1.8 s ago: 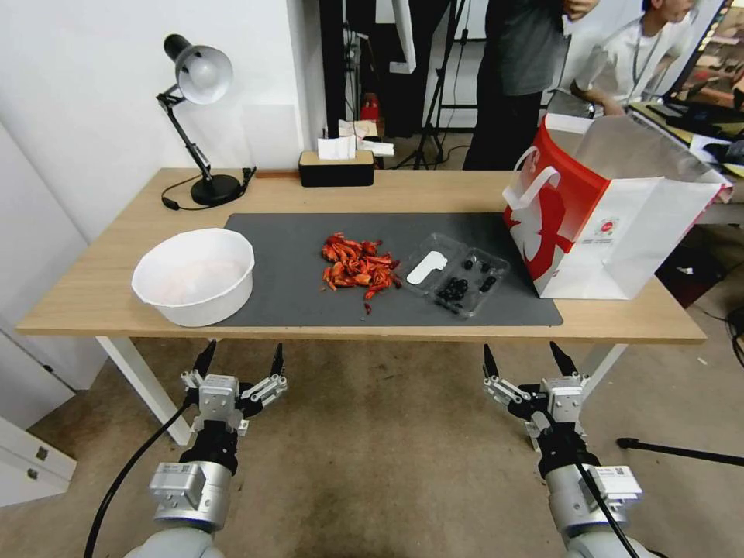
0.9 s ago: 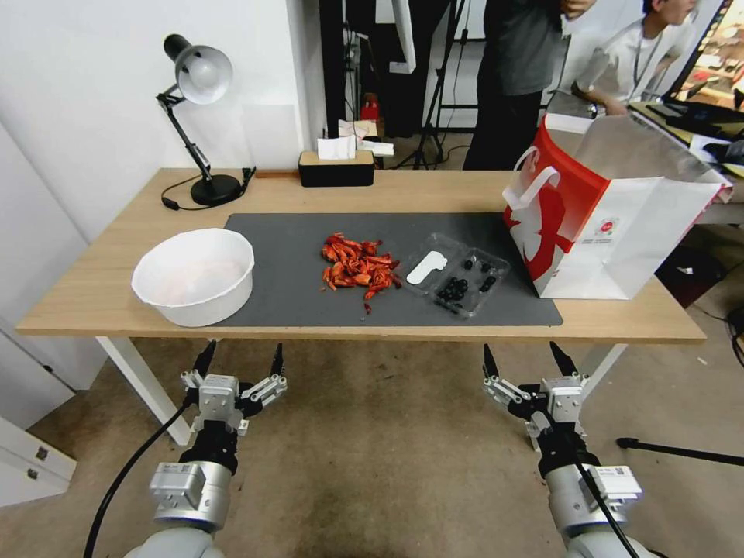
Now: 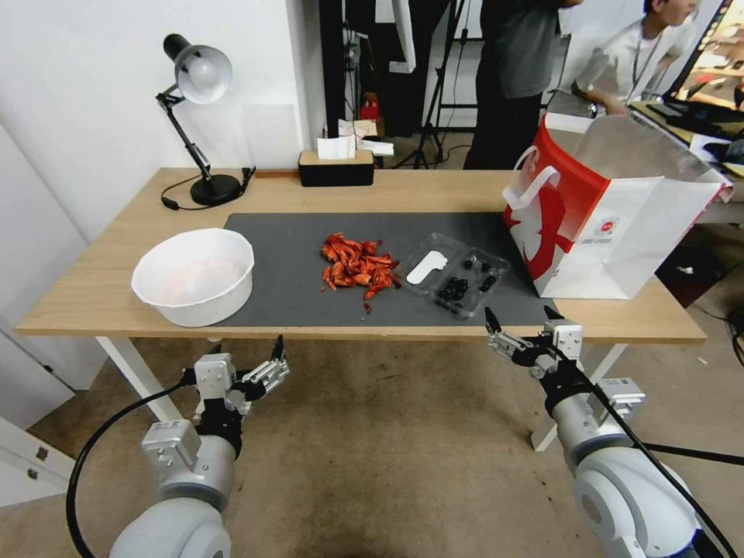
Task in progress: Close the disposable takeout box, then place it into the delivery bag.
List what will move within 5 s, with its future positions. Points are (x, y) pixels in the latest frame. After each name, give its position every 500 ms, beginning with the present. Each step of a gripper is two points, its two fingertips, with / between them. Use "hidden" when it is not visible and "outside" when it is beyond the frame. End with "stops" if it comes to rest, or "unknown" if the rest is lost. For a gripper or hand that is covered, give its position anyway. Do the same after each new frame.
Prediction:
robot's left gripper: (222, 345)/(281, 336) (228, 347)/(287, 340) (242, 347)/(299, 342) (254, 347)/(310, 345) (255, 354)/(311, 350) (254, 357)/(309, 353) (257, 359)/(312, 355) stops
robot's right gripper: (546, 305)/(489, 306) (548, 307)/(491, 307) (536, 306)/(482, 301) (547, 294)/(495, 281) (509, 260)/(461, 250) (472, 294)/(428, 278) (465, 305)/(423, 286) (468, 305)/(427, 284) (481, 304)/(440, 282) (487, 301)/(447, 279) (490, 297)/(450, 276)

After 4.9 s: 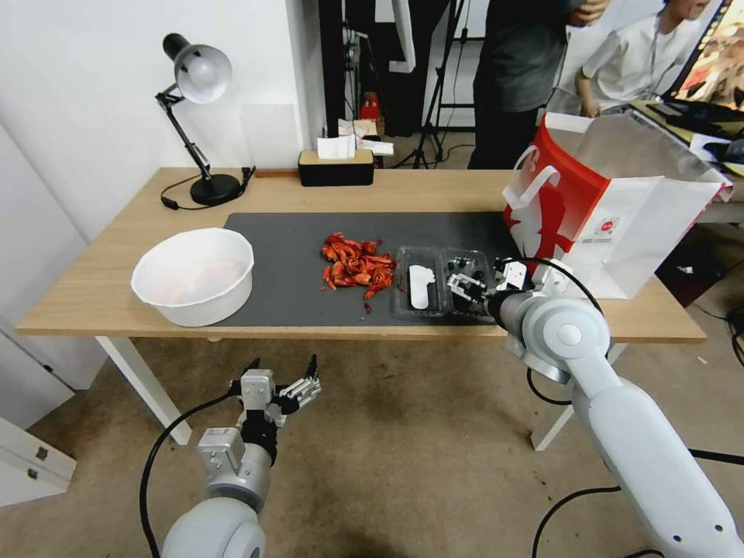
robot's left gripper: (261, 358)/(315, 355) (263, 359)/(316, 356) (263, 359)/(317, 357) (263, 357)/(316, 355) (271, 355)/(324, 353) (278, 360)/(330, 359) (268, 361)/(320, 370) (271, 364)/(323, 375) (339, 363)/(387, 366) (394, 357)/(426, 339) (448, 337)/(482, 315)
robot's right gripper: (490, 298)/(450, 276) (495, 296)/(454, 274) (496, 293)/(455, 271) (530, 229)/(479, 227) (640, 276)/(571, 278) (613, 370)/(559, 370) (572, 369)/(525, 373) (571, 367)/(525, 371) (583, 368)/(535, 369) (581, 367)/(532, 370) (573, 375)/(523, 378)

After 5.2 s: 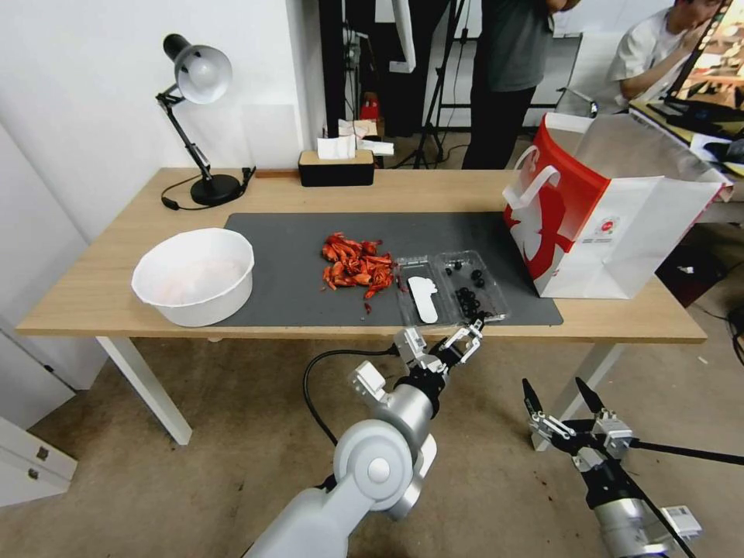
clear plastic takeout box: (450, 289) (450, 289) (450, 289) (450, 289) (450, 289) (450, 289) (451, 288) (452, 286) (459, 281) (468, 278) (472, 276)
robot's left gripper: (449, 340)/(483, 314) (455, 332)/(486, 302) (461, 333)/(492, 302) (456, 330)/(485, 298) (453, 332)/(482, 301) (447, 329)/(474, 297) (448, 328)/(474, 294) (446, 319)/(471, 286) (446, 310)/(472, 277) (451, 297)/(480, 267) (459, 288)/(490, 259)

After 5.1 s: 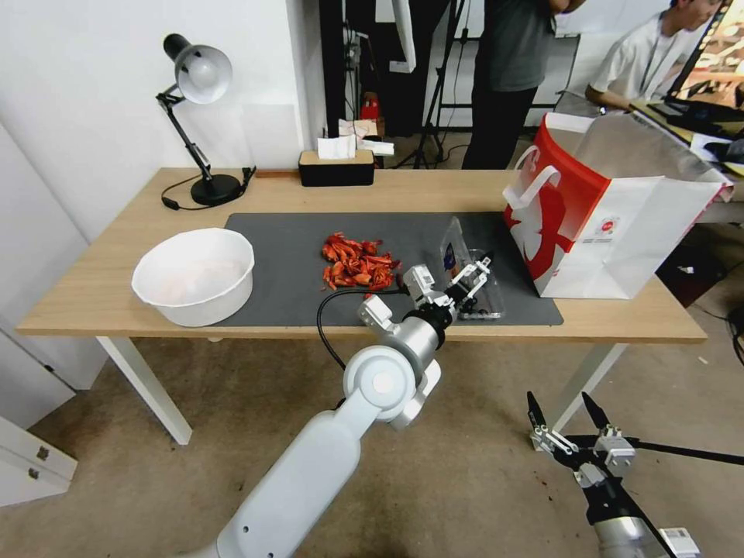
robot's left gripper: (462, 284)/(492, 255) (484, 279)/(503, 262) (494, 292)/(495, 291) (486, 296)/(486, 296) stops
robot's right gripper: (583, 390)/(531, 390) (586, 394)/(534, 394) (588, 374)/(534, 375) (620, 313)/(569, 307) (578, 277)/(552, 251) (534, 263)/(512, 234) (515, 275)/(486, 250) (504, 283)/(471, 262) (497, 287)/(464, 265) (491, 291)/(460, 271) (486, 292)/(472, 283)

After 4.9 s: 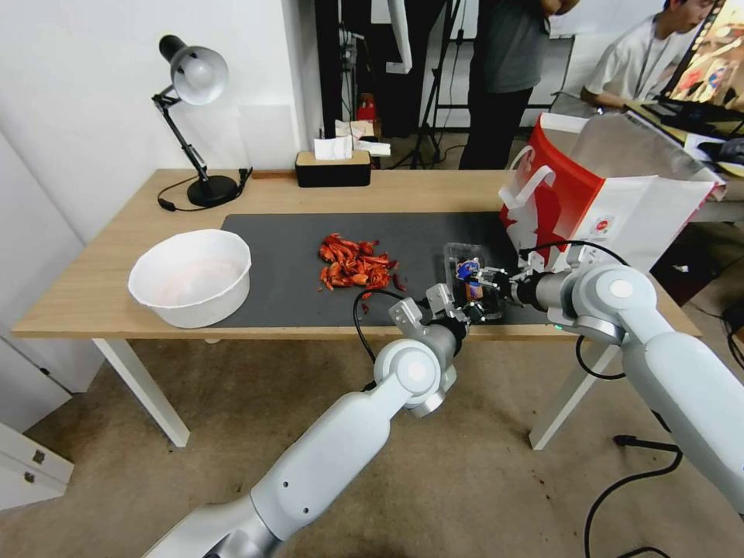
clear plastic takeout box: (473, 281) (478, 284) (481, 281) (479, 227) (509, 148) (592, 125) (635, 119) hidden hidden hidden hidden
robot's left gripper: (485, 301)/(485, 301) (483, 300)/(484, 300) (464, 294)/(464, 294) (379, 323)/(396, 313) (324, 350)/(359, 332) (317, 358)/(353, 340) (303, 350)/(343, 340) (301, 349)/(341, 338) (291, 339)/(333, 330) (233, 329)/(283, 333) (170, 335)/(227, 337)
robot's right gripper: (486, 293)/(468, 280) (481, 291)/(479, 289) (485, 284)/(484, 284) (478, 251)/(477, 251) (529, 111)/(529, 111) (656, 67)/(656, 67) (647, 122)/(647, 122) (657, 135)/(629, 127) (644, 127)/(596, 109) (624, 155)/(561, 160) (589, 309)/(536, 312)

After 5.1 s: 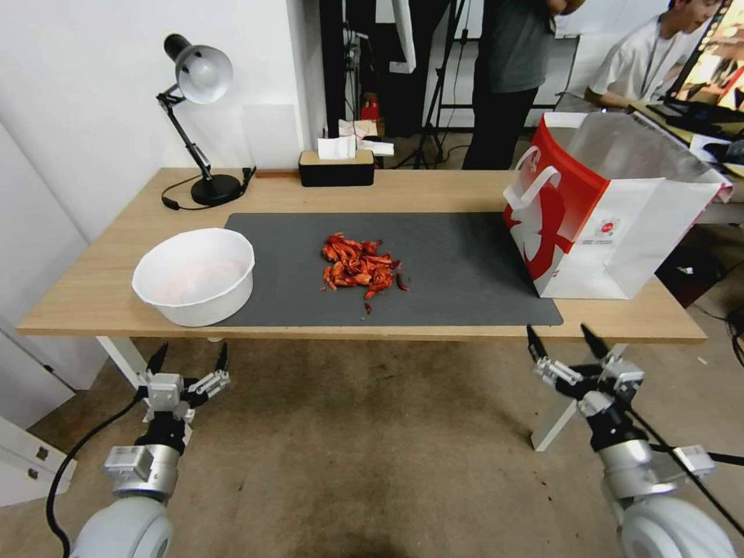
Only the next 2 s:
robot's left gripper: (170, 344)/(226, 344) (174, 362)/(228, 361) (169, 359)/(223, 358) stops
robot's right gripper: (581, 325)/(530, 327) (552, 346)/(507, 349) stops

